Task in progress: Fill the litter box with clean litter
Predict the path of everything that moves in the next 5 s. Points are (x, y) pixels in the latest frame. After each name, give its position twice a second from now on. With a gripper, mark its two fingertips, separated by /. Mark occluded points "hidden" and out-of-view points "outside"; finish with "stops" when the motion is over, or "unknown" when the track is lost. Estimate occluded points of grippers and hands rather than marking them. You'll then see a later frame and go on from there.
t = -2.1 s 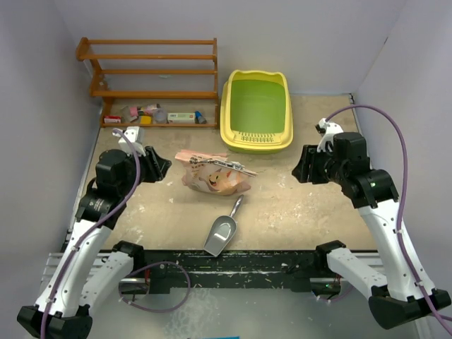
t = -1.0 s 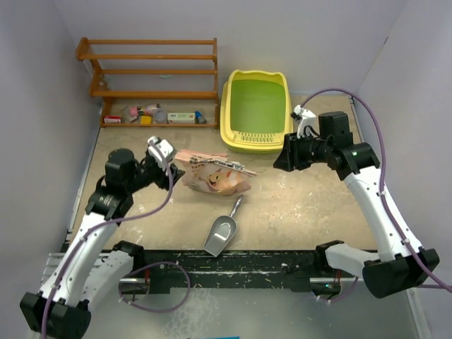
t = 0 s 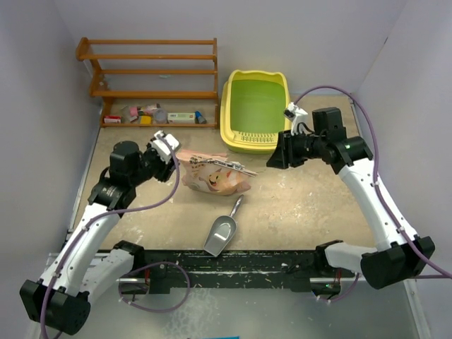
long bag sealing clip: (234, 167) (234, 167) (234, 167) (234, 166) (234, 165) (235, 166) (243, 166) (289, 152) (320, 160) (329, 172) (332, 173)
robot's left gripper: (170, 153)/(179, 162) (179, 157)/(186, 173) (188, 161)/(189, 162) (190, 161)/(190, 161) (190, 160)/(190, 160) (190, 159)/(190, 159) (191, 160)/(191, 160) (191, 160)/(191, 160) (191, 160)/(191, 160) (184, 145)/(193, 157) (180, 132)/(196, 140)
robot's right gripper: (267, 163)/(274, 161) (255, 169)/(261, 166) (253, 167)/(259, 163) (243, 172)/(251, 163) (239, 169)/(246, 160) (235, 168)/(241, 161) (238, 165)/(238, 165) (265, 151)/(265, 151) (325, 160)/(325, 160) (333, 169)/(334, 169) (331, 166)/(338, 169)

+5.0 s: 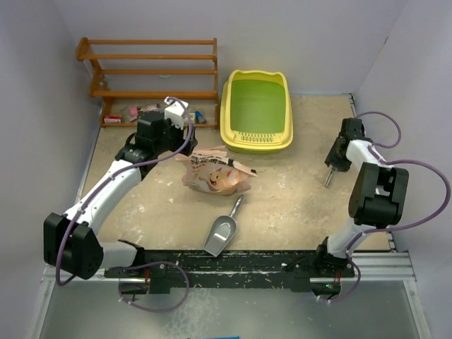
robot's left gripper: (180, 134)/(197, 142) (179, 149)/(192, 151) (180, 161)/(192, 158) (183, 154)/(193, 152) (197, 149)/(198, 149) (195, 154)/(195, 154) (195, 141)/(200, 145) (200, 129)/(205, 133) (200, 140)/(200, 140) (204, 146)/(204, 146) (206, 149)/(206, 149)
robot's right gripper: (330, 166)/(338, 169) (330, 146)/(340, 150) (302, 162)/(311, 163) (297, 171)/(306, 172) (283, 170)/(290, 170) (268, 167)/(274, 167) (266, 165)/(272, 165) (267, 167)/(273, 166) (266, 171)/(272, 170) (260, 169)/(264, 168) (246, 158)/(249, 156)

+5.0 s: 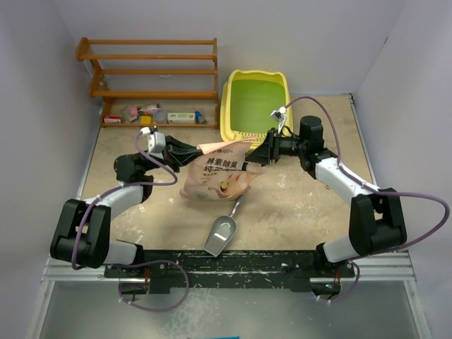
robot's left gripper: (206, 150)/(206, 150) (206, 150)/(206, 150) (195, 107)/(199, 113) (193, 136)/(198, 145) (198, 140)/(202, 155) (206, 148)/(207, 161) (203, 150)/(203, 150) (204, 137)/(204, 137) (194, 149)/(194, 149) (193, 154)/(193, 154) (196, 157)/(196, 157)
robot's right gripper: (245, 158)/(248, 156) (237, 162)/(238, 159) (231, 155)/(231, 155) (225, 156)/(225, 156) (224, 163)/(224, 163) (226, 164)/(226, 164) (225, 160)/(225, 160) (223, 153)/(223, 153) (228, 165)/(235, 158) (230, 170)/(237, 164) (235, 170)/(235, 170)

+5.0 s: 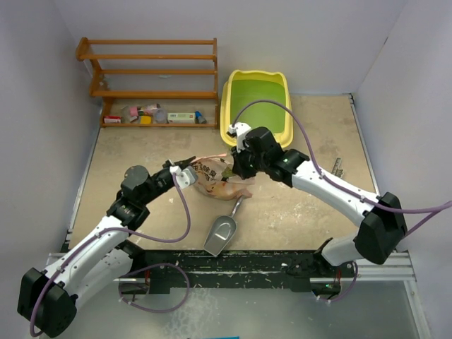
metal scoop: (223, 229) (223, 229) (223, 229) (223, 229) (223, 229) (223, 229) (229, 223) (243, 208) (256, 191) (246, 162) (242, 144)
robot's left gripper: (196, 157)/(196, 157) (200, 161)/(200, 161) (199, 160)/(199, 160) (200, 158)/(200, 158) (192, 144)/(198, 152) (169, 154)/(175, 160) (172, 170)/(178, 174) (183, 170)/(187, 173) (201, 160)/(205, 164) (202, 161)/(207, 164) (204, 157)/(209, 160)
robot's right gripper: (235, 169)/(235, 169) (239, 151)/(239, 151) (241, 146)/(252, 142) (245, 158)/(257, 155) (266, 186)/(279, 185) (244, 205)/(256, 205) (230, 207)/(238, 208) (243, 195)/(245, 195) (269, 165)/(272, 165) (262, 132)/(265, 133) (262, 118)/(265, 118)

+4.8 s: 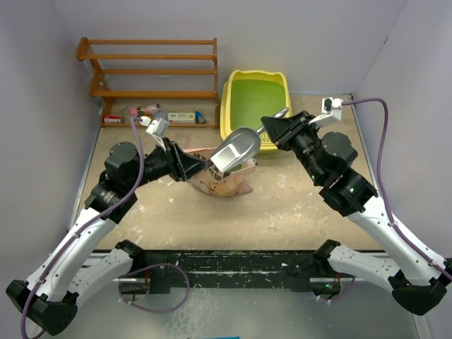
metal scoop: (244, 143) (239, 145) (236, 150) (239, 146) (240, 140) (241, 140) (242, 153) (242, 174) (241, 182) (239, 186) (237, 189)
robot's left gripper: (203, 160)/(209, 162) (209, 159)/(213, 161) (214, 154)/(216, 155) (213, 156)/(216, 157) (216, 154)/(218, 154) (217, 152)/(217, 152) (218, 161)/(218, 161) (219, 177)/(219, 177) (216, 183)/(216, 183) (214, 190)/(214, 190) (211, 192)/(211, 192)
robot's right gripper: (265, 117)/(267, 118) (258, 117)/(261, 118) (253, 122)/(256, 123) (257, 119)/(259, 120) (262, 115)/(264, 116) (260, 118)/(262, 119) (264, 146)/(267, 145) (267, 178)/(273, 176) (262, 195)/(271, 188) (262, 196)/(271, 187) (263, 187)/(273, 181)

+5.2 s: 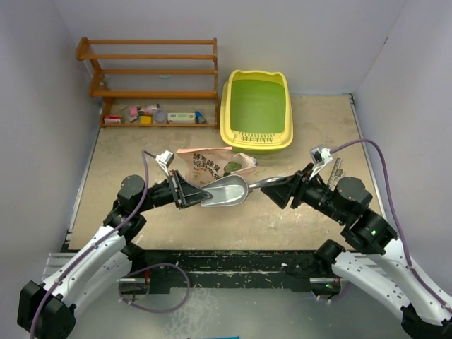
metal scoop: (237, 190) (237, 191) (237, 191) (244, 190) (260, 184) (262, 169) (263, 157) (263, 157) (264, 159) stops
robot's left gripper: (211, 194)/(211, 194) (211, 195)/(211, 195) (212, 194)/(212, 194) (211, 195)/(212, 192) (190, 164)/(200, 167) (186, 155)/(199, 162) (178, 140)/(191, 155) (192, 143)/(200, 159) (193, 134)/(200, 154) (202, 147)/(204, 157) (198, 158)/(198, 158)
robot's right gripper: (261, 186)/(270, 181) (251, 183)/(256, 179) (250, 185)/(252, 183) (251, 187)/(254, 185) (270, 180)/(274, 179) (275, 151)/(280, 150) (268, 153)/(273, 151) (268, 152)/(273, 150) (268, 154)/(273, 152) (271, 155)/(276, 153) (265, 155)/(271, 153)

